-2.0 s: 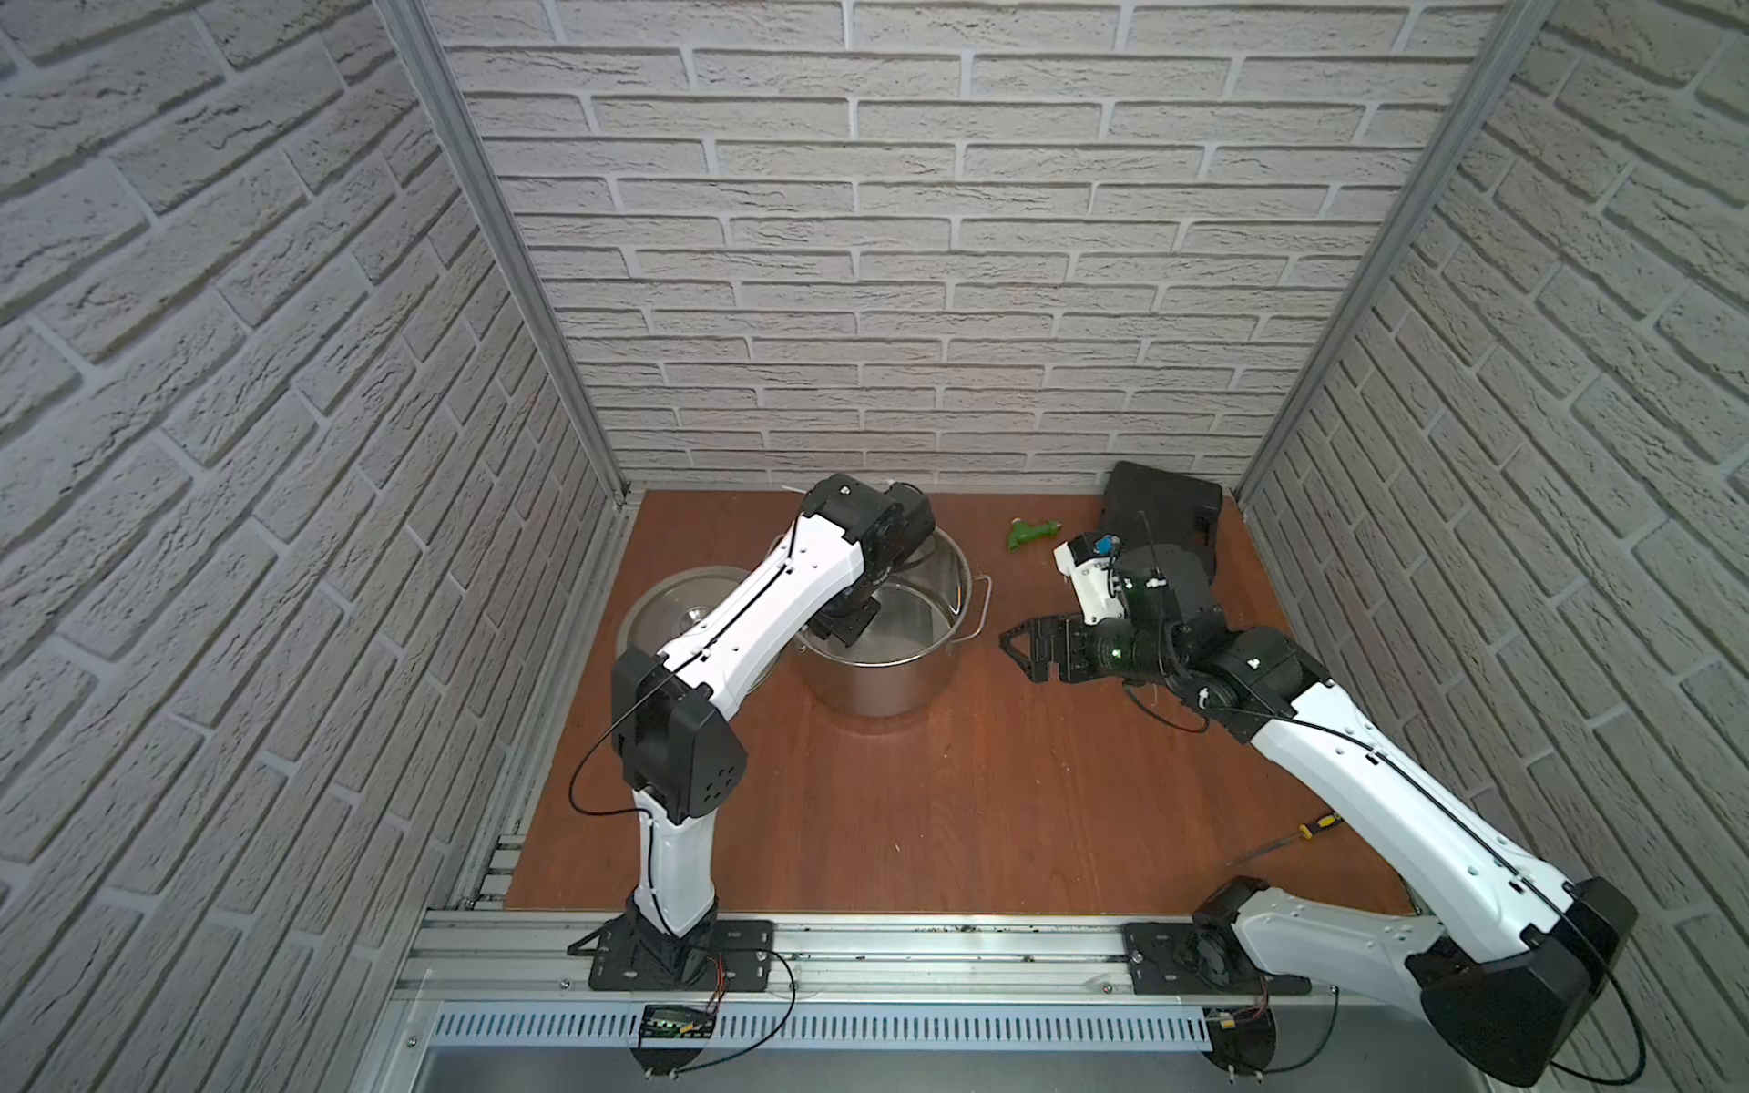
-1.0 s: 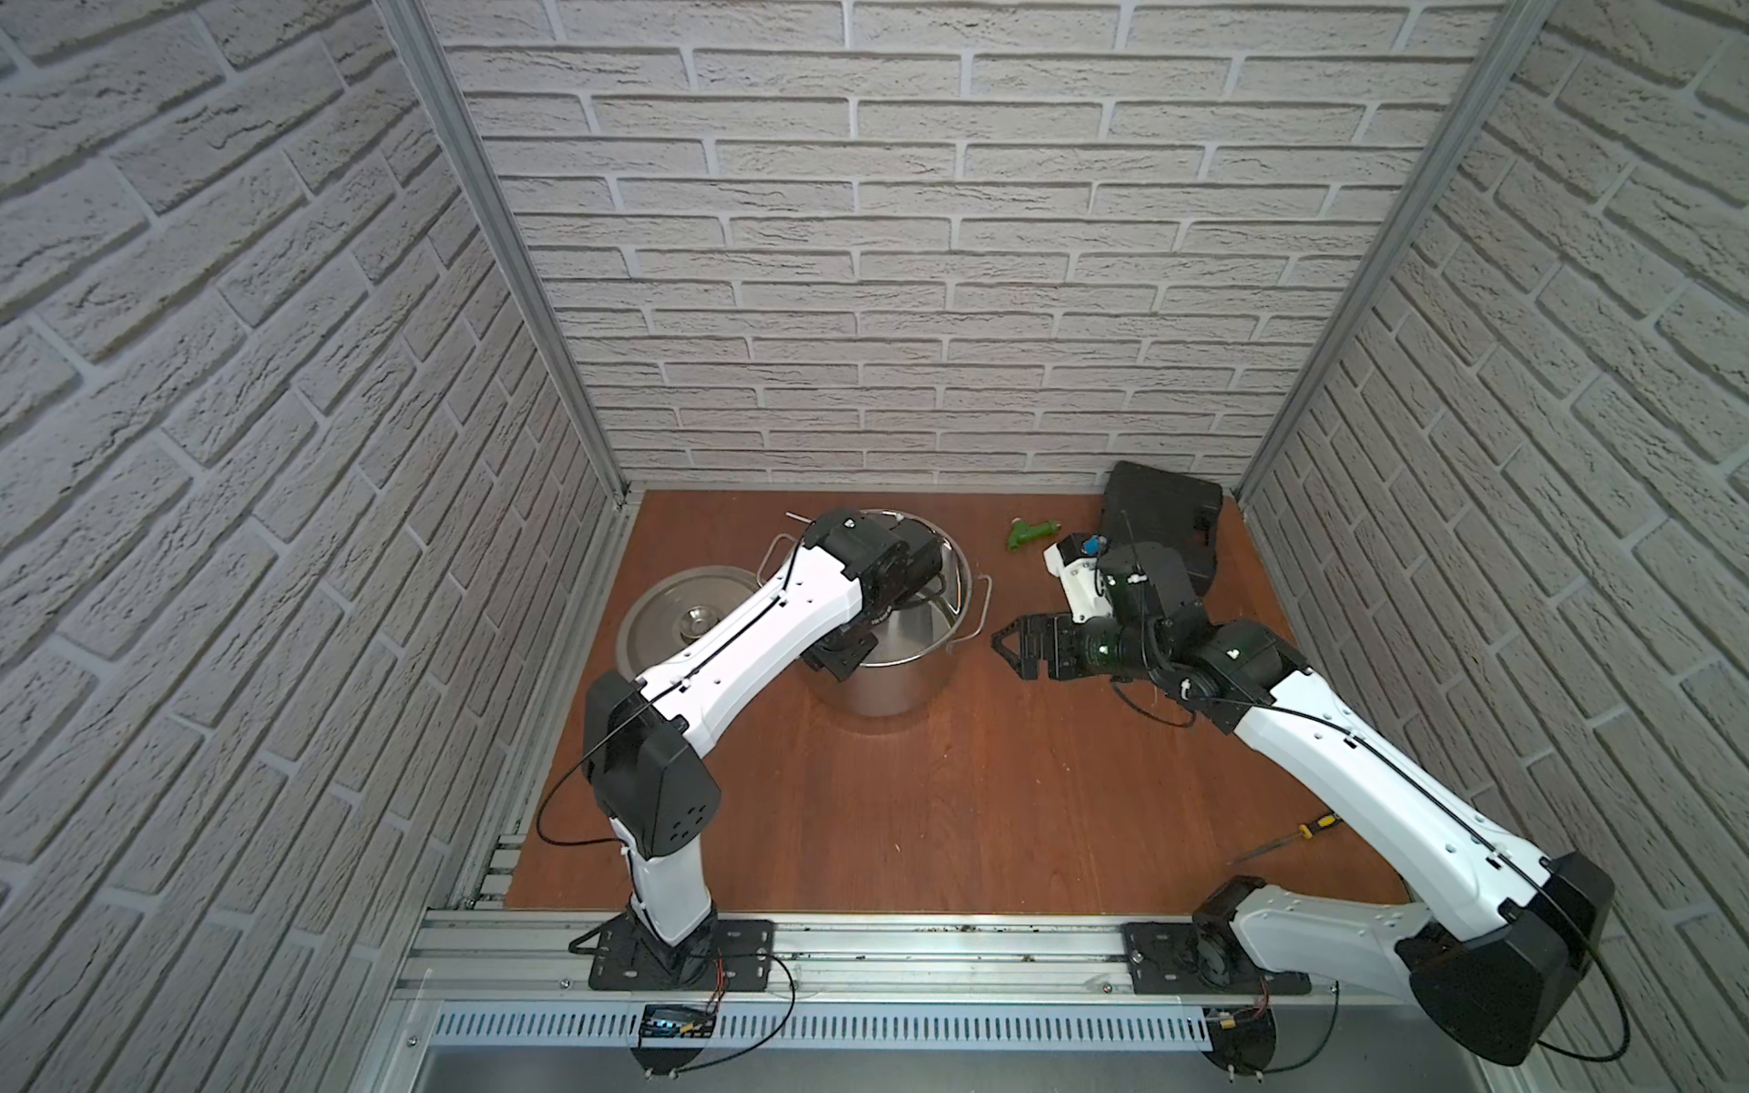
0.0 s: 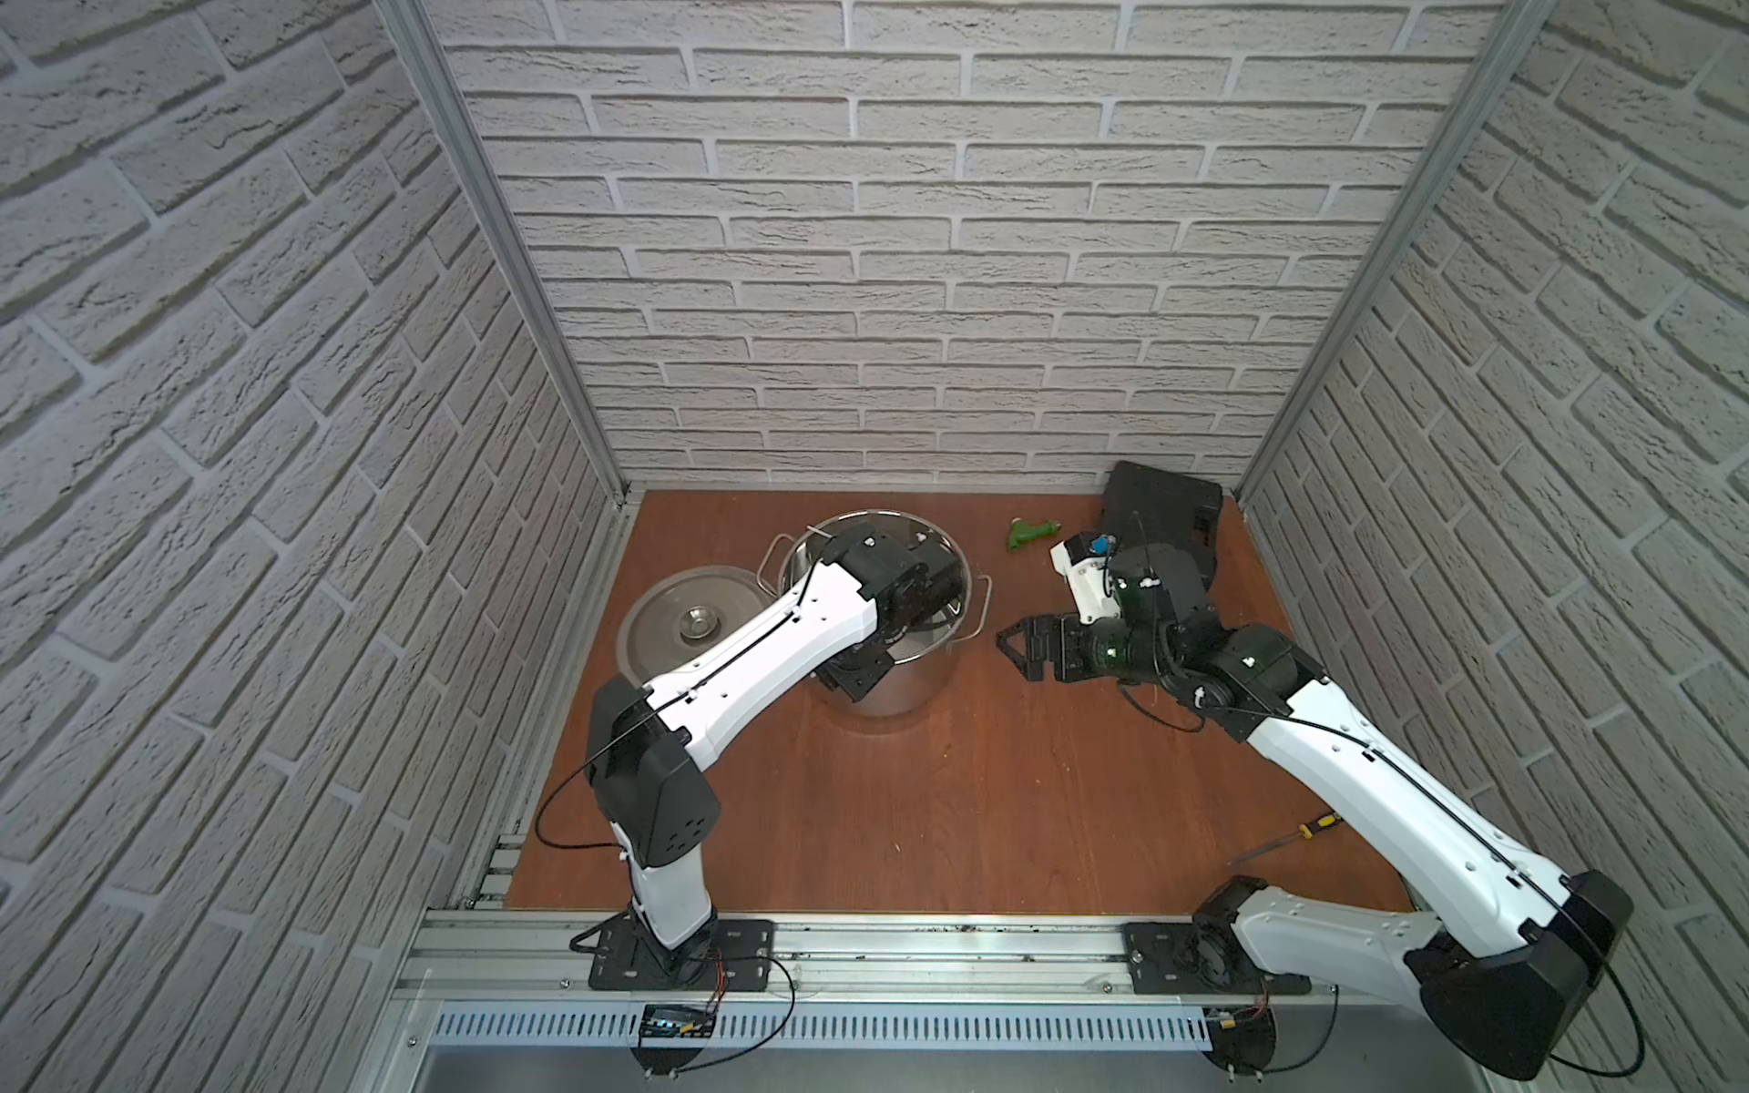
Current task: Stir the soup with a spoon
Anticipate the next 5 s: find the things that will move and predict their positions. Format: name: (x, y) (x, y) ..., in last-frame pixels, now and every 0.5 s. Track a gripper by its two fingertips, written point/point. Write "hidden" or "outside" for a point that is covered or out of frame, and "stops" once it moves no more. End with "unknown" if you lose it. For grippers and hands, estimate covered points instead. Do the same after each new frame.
robot's left gripper: (814, 670)/(818, 675) (784, 638)/(789, 642) (852, 660)/(857, 665) (791, 671)/(795, 676) (821, 631)/(826, 635) (843, 663)/(848, 668) (820, 646)/(825, 650) (847, 661)/(851, 665) (809, 663)/(814, 667) (833, 649)/(838, 652) (855, 670)/(860, 674)

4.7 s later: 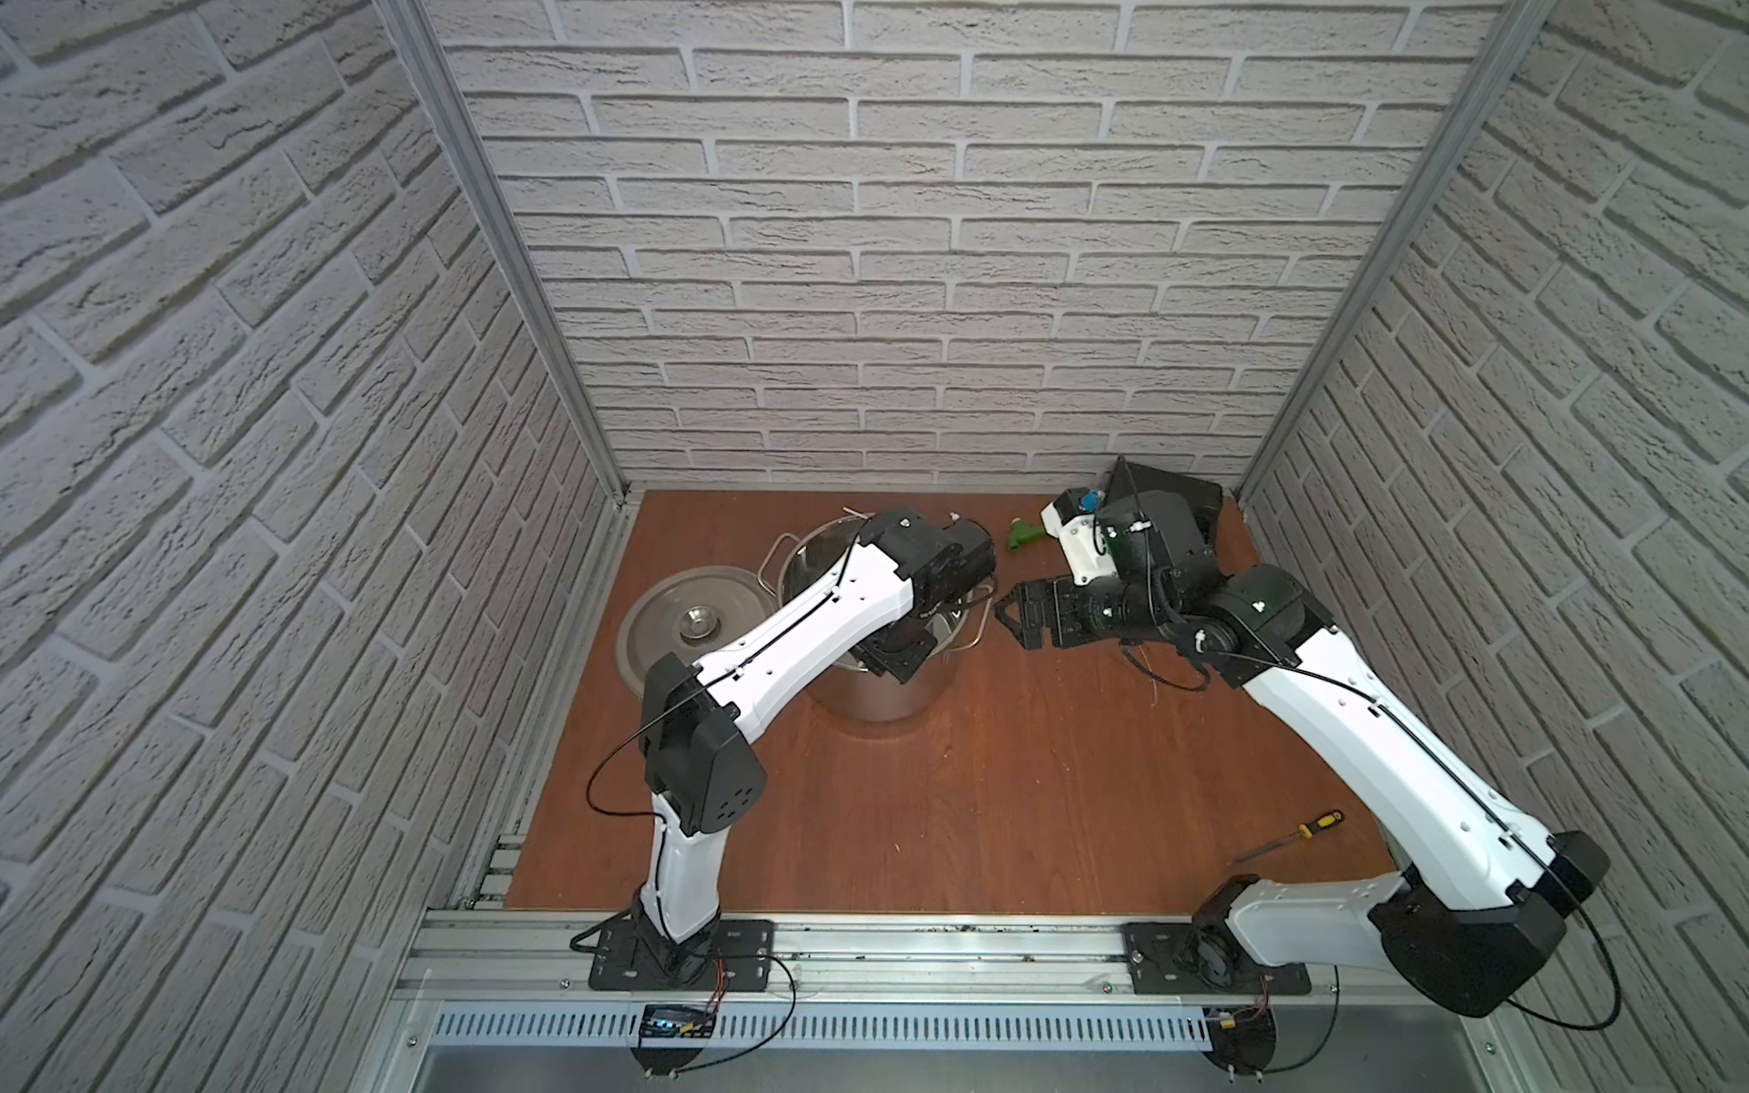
beige ladle spoon: hidden (926, 579) (940, 577) hidden (932, 593) (942, 567) (935, 560) (928, 553) hidden (910, 519) (1041, 608)
robot's left gripper: (861, 661)/(866, 665) (825, 667)/(830, 671) (843, 645)/(848, 648) (847, 677)/(852, 681) (805, 656)/(810, 660) (849, 635)/(854, 639) (834, 676)/(839, 679) (811, 626)/(816, 630) (873, 678)/(878, 682) (873, 612)/(880, 614) (1083, 703)/(1090, 705)
robot's right gripper: (997, 611)/(1061, 599) (1004, 627)/(1068, 615) (1007, 624)/(1071, 612) (1026, 637)/(1089, 624) (1020, 636)/(1084, 623) (1010, 623)/(1074, 610) (1005, 620)/(1067, 607) (1016, 621)/(1078, 609) (1055, 637)/(1122, 625) (1115, 642)/(1192, 638) (1214, 692)/(1272, 692)

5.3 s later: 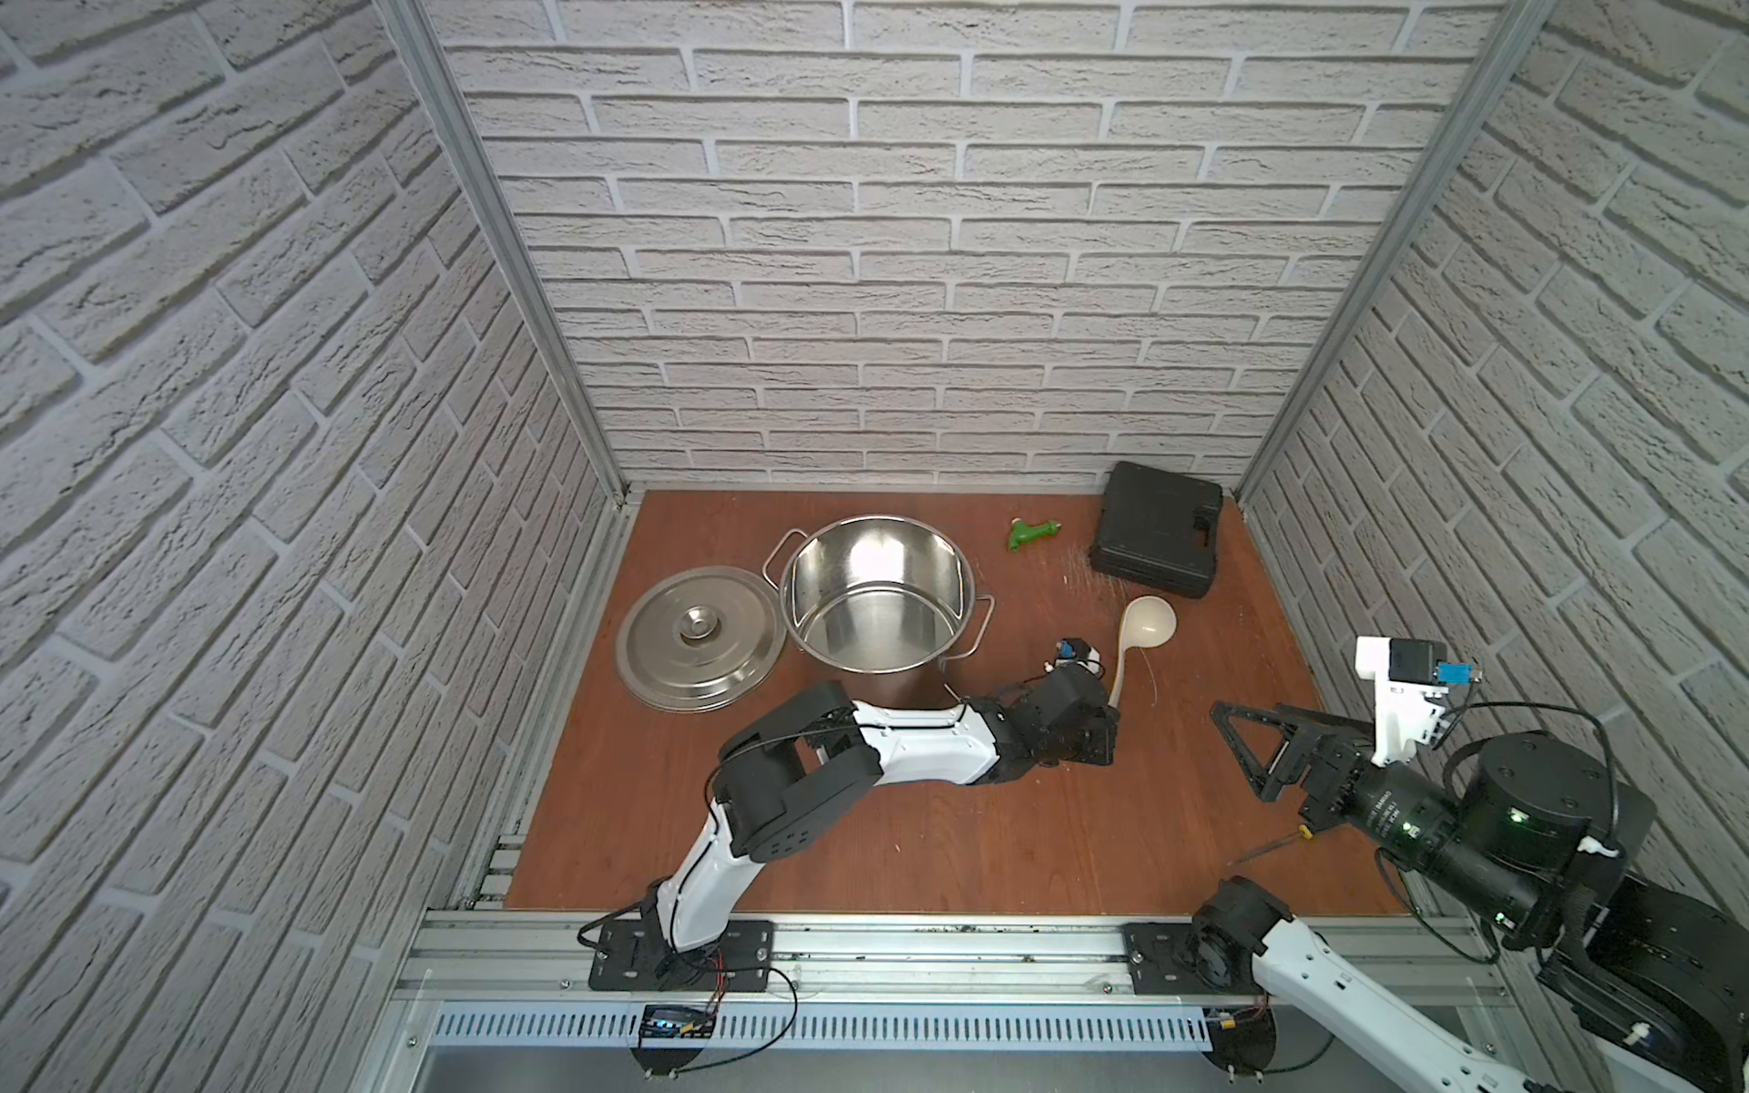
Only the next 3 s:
beige ladle spoon: (1129, 667) (1098, 678) stops
robot's left gripper: (1111, 730)/(1116, 731) (1066, 764)/(1126, 757) (952, 763)/(1026, 800) (657, 627)/(747, 628) (660, 671)/(727, 669) (672, 641)/(737, 640) (673, 640)/(739, 639)
robot's right gripper: (1211, 704)/(1270, 708) (1214, 725)/(1274, 732) (1151, 660)/(1235, 659) (1117, 668)/(1191, 661) (1106, 644)/(1172, 640) stops

